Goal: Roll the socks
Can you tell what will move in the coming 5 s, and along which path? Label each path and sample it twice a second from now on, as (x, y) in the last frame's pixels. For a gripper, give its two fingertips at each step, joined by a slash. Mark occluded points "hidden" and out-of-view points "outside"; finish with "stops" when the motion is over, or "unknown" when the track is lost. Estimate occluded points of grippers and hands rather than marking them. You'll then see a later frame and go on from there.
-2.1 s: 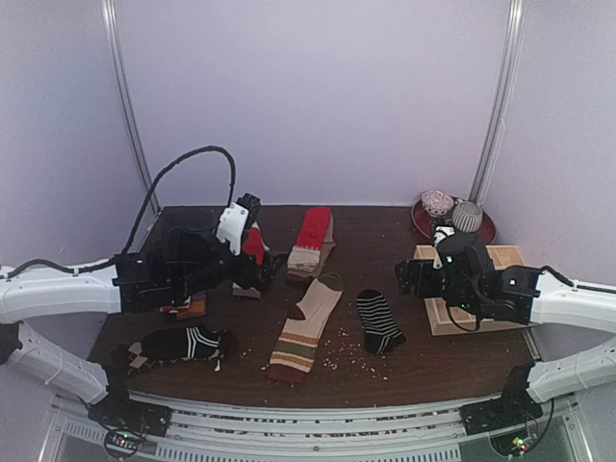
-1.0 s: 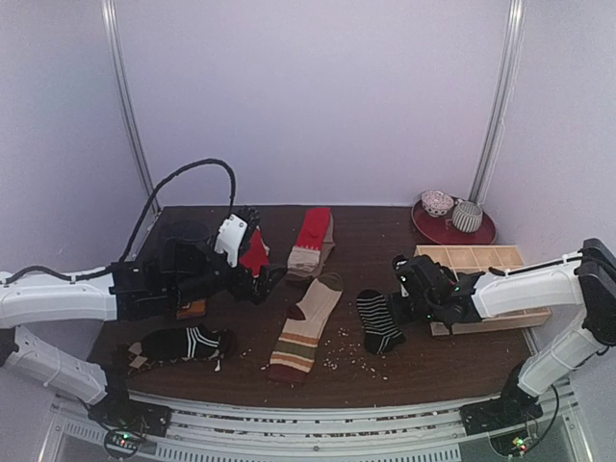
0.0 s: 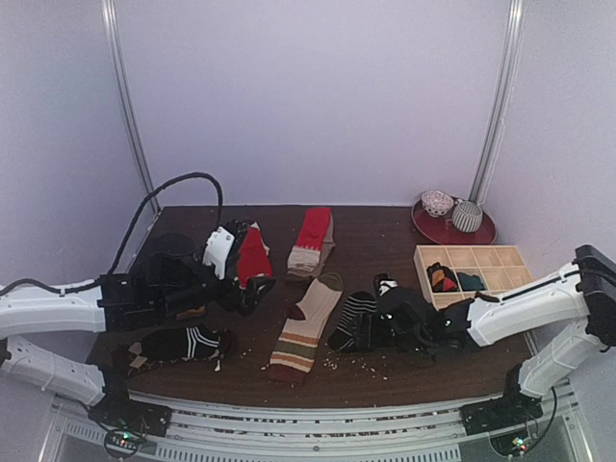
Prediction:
robot's left gripper: (240, 255)/(273, 280) (248, 264)/(278, 293) (251, 265)/(280, 296) (251, 264)/(281, 295) (266, 270)/(289, 302) (320, 310)/(325, 337) (344, 333)/(345, 349) (345, 333)/(347, 351) (349, 334)/(351, 349) (350, 342)/(350, 346) (345, 344)/(345, 344)
robot's right gripper: (348, 324)/(376, 323) (358, 363)/(371, 335) (350, 364)/(356, 336) (350, 354)/(354, 340) (353, 343)/(355, 341) (352, 342)/(354, 341) (354, 342)/(355, 342) (356, 343)/(358, 343) (357, 343)/(359, 343) (359, 344)/(360, 344) (368, 333)/(373, 330)

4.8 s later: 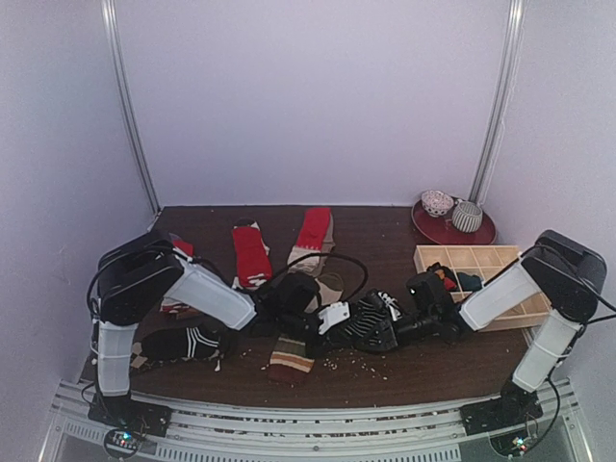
black sock with thin white stripes: (364, 320) (355, 324) (351, 325) (351, 324) (349, 324) (353, 324) (358, 322) (360, 322) (361, 322) (363, 324) (363, 329)
robot's left gripper: (350, 344)/(350, 344) (340, 348)/(340, 348) (338, 350)/(338, 350) (338, 350)/(338, 350) (338, 350)/(338, 350) (320, 336)/(325, 345) (331, 334)/(333, 351) (341, 340)/(341, 356) (346, 338)/(346, 355) (354, 340)/(353, 351) (353, 346)/(353, 348)
robot's right gripper: (358, 344)/(362, 343) (368, 341)/(373, 331) (351, 371)/(353, 356) (351, 359)/(354, 346) (346, 349)/(349, 340) (348, 352)/(349, 349) (353, 345)/(354, 344) (357, 346)/(358, 346) (358, 348)/(359, 348) stops

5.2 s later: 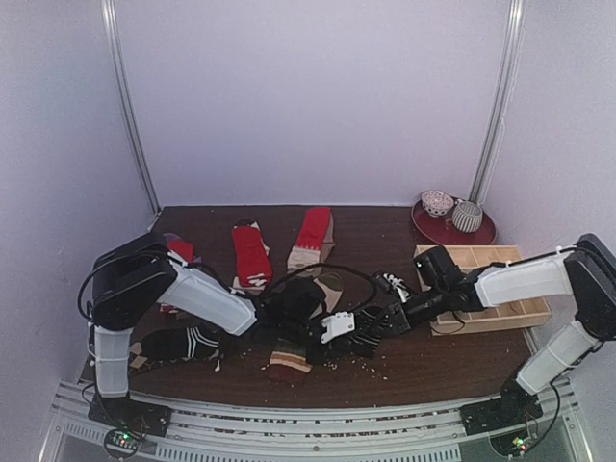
robot's left gripper: (348, 350)/(348, 351) (344, 358)/(344, 359) (344, 358)/(344, 359) (344, 358)/(344, 359) (343, 359)/(344, 360) (343, 359)/(344, 360) (343, 358)/(343, 359) (325, 337)/(330, 350) (340, 338)/(339, 358) (350, 335)/(349, 355) (351, 350)/(350, 353)
robot's right gripper: (367, 331)/(371, 329) (362, 366)/(365, 353) (360, 374)/(363, 361) (358, 362)/(362, 350) (354, 362)/(360, 349) (353, 369)/(357, 356) (352, 357)/(354, 353) (348, 354)/(349, 353) (355, 352)/(356, 352) stops

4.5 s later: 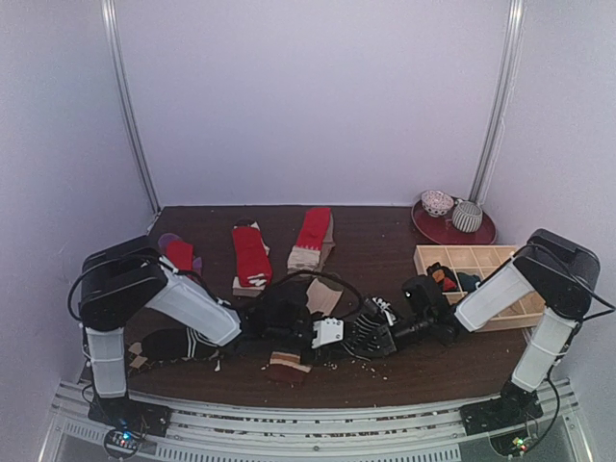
robot's left gripper: (350, 335)/(349, 355) (351, 350)/(351, 353) (351, 353)/(351, 354) (347, 358)/(348, 359) (346, 361)/(346, 361) (346, 360)/(346, 361) (320, 332)/(326, 354) (341, 340)/(340, 365) (351, 347)/(349, 362) (353, 354)/(352, 358) (345, 356)/(346, 358)
robot's right gripper: (358, 354)/(359, 354) (359, 354)/(360, 354) (379, 345)/(383, 342) (373, 358)/(379, 345) (358, 359)/(364, 346) (355, 357)/(357, 355) (354, 349)/(355, 348) (353, 351)/(354, 351) (355, 355)/(356, 355) (364, 353)/(367, 352) (380, 362)/(385, 348)

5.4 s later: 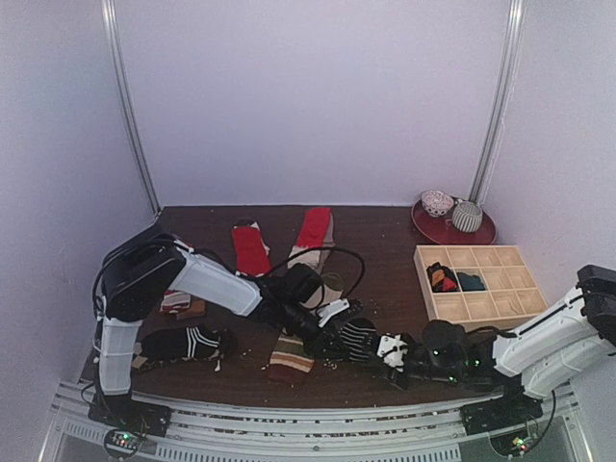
robot's left gripper: (346, 357)/(346, 359) (345, 357)/(346, 359) (344, 356)/(344, 358) (326, 327)/(332, 346) (329, 329)/(331, 353) (342, 345)/(342, 364) (350, 349)/(350, 355) (343, 351)/(343, 352) (341, 350)/(341, 351) (341, 350)/(341, 351) (339, 344)/(340, 348)
robot's right gripper: (359, 366)/(364, 349) (354, 362)/(358, 349) (351, 355)/(353, 352) (349, 356)/(350, 354) (354, 356)/(355, 355) (355, 356)/(356, 356) (356, 357)/(357, 356) (373, 336)/(378, 331) (365, 368)/(372, 353) (349, 368)/(355, 351) (348, 352)/(350, 348)

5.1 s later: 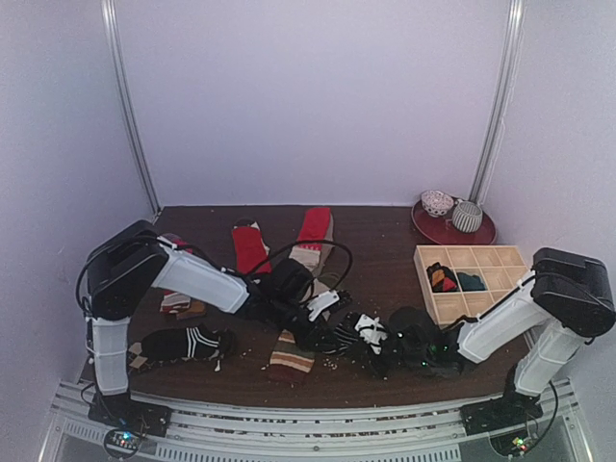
black sock with thin white stripes: (346, 339) (350, 340) (352, 341) (353, 343) (354, 343) (354, 343) (354, 344) (353, 342) (358, 344) (362, 349) (364, 350)
robot's left gripper: (336, 341)/(338, 347) (332, 320)/(334, 337) (334, 342)/(334, 357) (344, 342)/(344, 353) (352, 345)/(352, 345) (344, 344)/(345, 344) (345, 344)/(345, 344) (345, 344)/(345, 344) (326, 330)/(331, 348) (351, 339)/(351, 359) (356, 350)/(356, 351)
robot's right gripper: (348, 351)/(350, 348) (351, 355)/(353, 353) (353, 356)/(355, 355) (353, 357)/(354, 356) (360, 356)/(364, 353) (375, 360)/(384, 347) (351, 363)/(362, 344) (355, 356)/(359, 350) (364, 356)/(367, 353) (362, 362)/(364, 360) (361, 362)/(364, 360)

